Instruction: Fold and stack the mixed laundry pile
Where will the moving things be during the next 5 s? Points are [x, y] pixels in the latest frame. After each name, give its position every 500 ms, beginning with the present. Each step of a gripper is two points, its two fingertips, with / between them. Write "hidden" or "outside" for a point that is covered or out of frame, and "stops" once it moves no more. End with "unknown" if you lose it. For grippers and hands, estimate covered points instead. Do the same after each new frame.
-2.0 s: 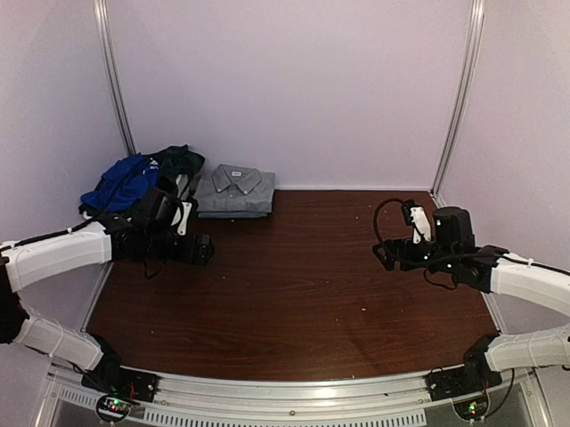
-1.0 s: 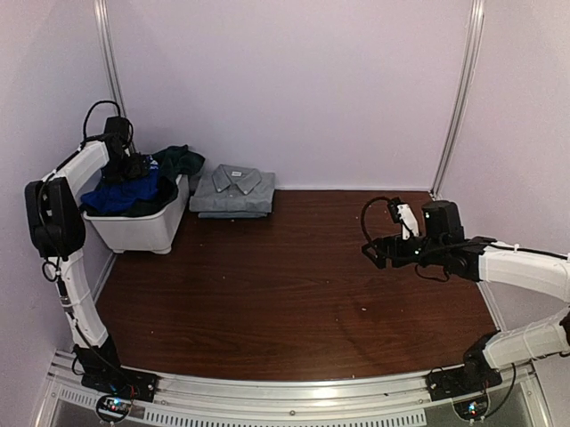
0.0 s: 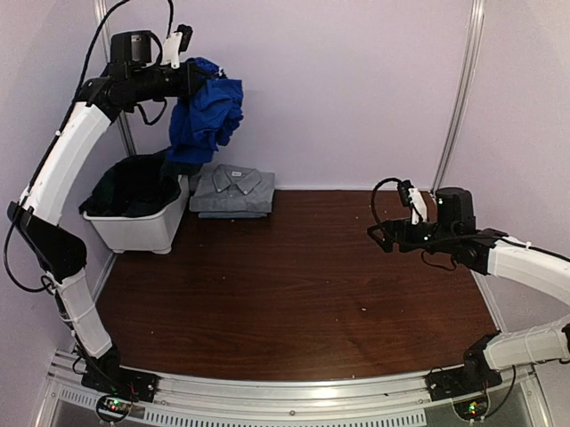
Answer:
blue t-shirt: [205, 114] [298, 252] [321, 276] [320, 275] [305, 262] [256, 227] [246, 224] [307, 262] stops
left gripper: [218, 73]/[216, 77] [268, 155]/[252, 165] [248, 240]/[237, 251] [252, 263]/[246, 271] [241, 233]/[239, 237] [244, 148]/[244, 151] [303, 141]/[295, 145] [311, 243]/[295, 251] [262, 228]/[254, 236] [274, 240]/[266, 246] [260, 251]/[256, 254]
right gripper: [368, 231]/[387, 252] [379, 224]/[398, 246] [346, 263]/[368, 279] [314, 299]/[331, 309] [318, 270]/[327, 276] [334, 223]/[347, 234] [353, 243]/[378, 268] [384, 219]/[400, 245] [348, 233]/[361, 247] [310, 232]/[322, 240] [314, 235]/[320, 241]

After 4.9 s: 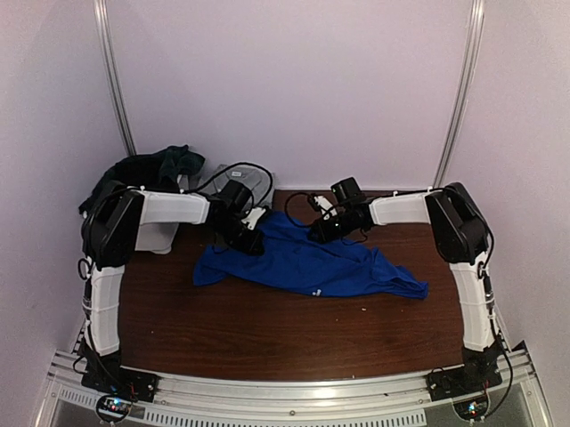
blue t-shirt: [307, 262] [325, 268] [326, 268] [323, 252] [321, 236] [305, 267] [294, 290] [297, 288] [297, 282] [297, 293] [298, 302]
left gripper: [265, 251]/[260, 254] [245, 249]/[241, 253] [266, 230]/[261, 235] [258, 199]/[255, 203] [251, 168]/[249, 172] [225, 232]/[218, 238] [222, 256]/[213, 267] [244, 237]/[238, 245] [235, 229]/[231, 234] [212, 261]/[205, 269] [207, 281]/[198, 289]
right gripper: [308, 236]/[314, 241] [338, 233]/[342, 239] [339, 235]/[343, 239] [351, 213]/[354, 217] [362, 190]/[365, 195] [373, 228]/[376, 233] [378, 258]/[385, 266] [374, 243]/[380, 250] [371, 230]/[374, 235] [368, 265]/[377, 272] [369, 272]/[382, 281]

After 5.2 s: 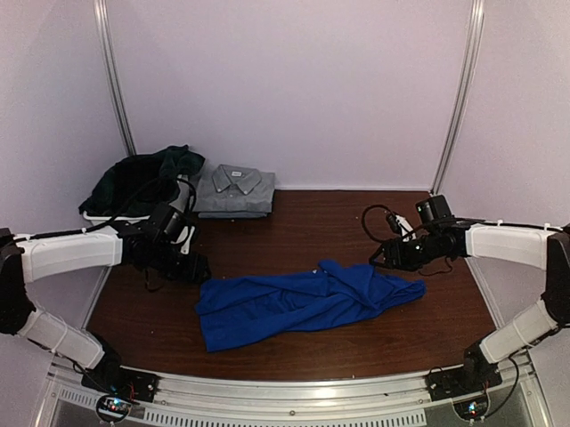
blue t-shirt: [298, 302] [298, 302] [302, 299] [292, 305] [289, 307] [289, 306] [300, 303] [308, 303] [315, 303] [321, 304] [321, 304]
left gripper: [211, 276]/[201, 284] [213, 275]/[204, 283] [208, 271]/[201, 279] [208, 278]/[200, 286] [208, 284]/[199, 291] [208, 292]/[201, 299] [228, 306]/[218, 313] [226, 319]/[216, 327] [215, 311]/[208, 318] [227, 321]/[215, 330] [235, 327]/[223, 334]
right gripper: [370, 260]/[384, 268] [362, 262]/[370, 268] [350, 241]/[355, 247] [358, 290]/[371, 303] [362, 316]/[373, 325] [359, 302]/[364, 307] [384, 272]/[388, 276] [409, 259]/[412, 264] [434, 250]/[437, 255] [447, 248]/[449, 253] [443, 249]/[445, 254]

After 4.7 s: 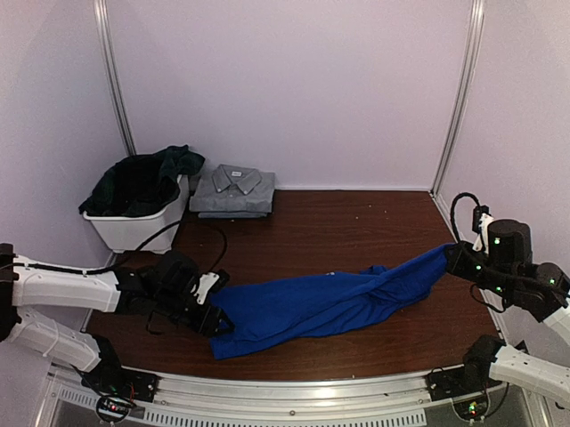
blue t-shirt: [321, 304] [321, 304] [313, 284] [328, 216] [362, 155] [335, 188] [323, 228] [312, 265] stops
left gripper: [234, 326]/[220, 334] [236, 328]/[225, 334] [224, 242]/[219, 247] [203, 125]/[202, 129] [170, 57]/[170, 60] [140, 34]/[139, 38] [182, 122]/[181, 126] [224, 205]/[222, 210] [220, 181]/[219, 185] [220, 192]/[215, 198] [218, 207]/[213, 216]
right gripper: [444, 250]/[446, 254] [442, 249]/[444, 253] [441, 201]/[444, 206] [477, 110]/[478, 115] [545, 34]/[544, 38] [544, 29]/[543, 34] [452, 105]/[453, 110] [364, 177]/[366, 181] [361, 168]/[364, 173] [357, 178]/[360, 185] [376, 186]/[384, 198]

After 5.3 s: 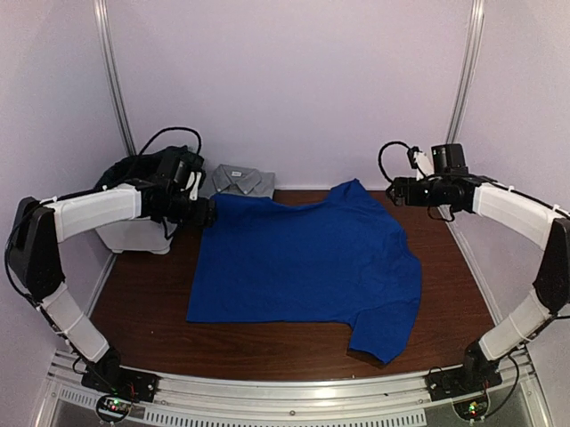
left gripper: [217, 215]/[211, 226] [203, 258]/[196, 269] [199, 276]/[192, 285] [197, 285]/[190, 293] [196, 293]/[189, 301] [194, 301]/[187, 308] [195, 312]/[188, 320] [195, 316]/[192, 319] [189, 317]/[187, 320] [188, 310]/[186, 314] [191, 294]/[189, 298]
right gripper: [387, 190]/[396, 206] [398, 268]/[411, 281] [400, 312]/[410, 321] [401, 314]/[410, 322] [402, 315]/[411, 323] [403, 316]/[411, 324] [405, 314]/[413, 323] [409, 313]/[413, 318] [417, 314]/[420, 318] [419, 308]/[422, 312] [415, 287]/[418, 291]

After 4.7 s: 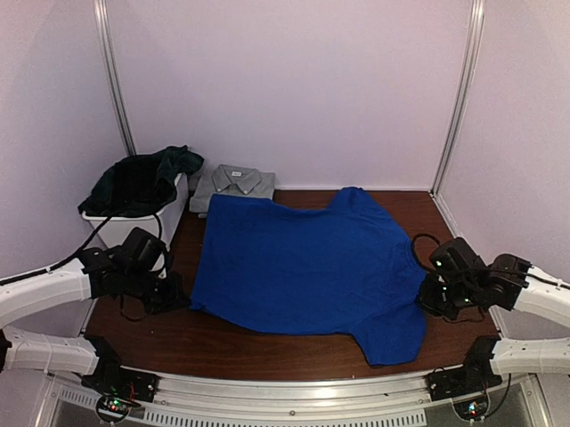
blue t-shirt: [313, 270] [312, 261] [312, 255] [311, 252] stops
left gripper: [191, 302]/[190, 305] [191, 288]/[189, 292] [192, 277]/[189, 282] [195, 271]/[192, 276] [196, 268]/[193, 273] [197, 267]/[195, 271] [201, 266]/[197, 272] [206, 267]/[200, 273] [210, 268]/[204, 275] [249, 276]/[241, 284] [311, 290]/[301, 297]
right gripper: [416, 300]/[419, 304] [414, 278]/[417, 283] [410, 261]/[413, 266] [405, 255]/[408, 260] [401, 251]/[405, 255] [397, 250]/[400, 254] [395, 250]/[400, 255] [395, 250]/[401, 256] [395, 251]/[402, 258] [399, 261]/[407, 268] [406, 278]/[414, 285]

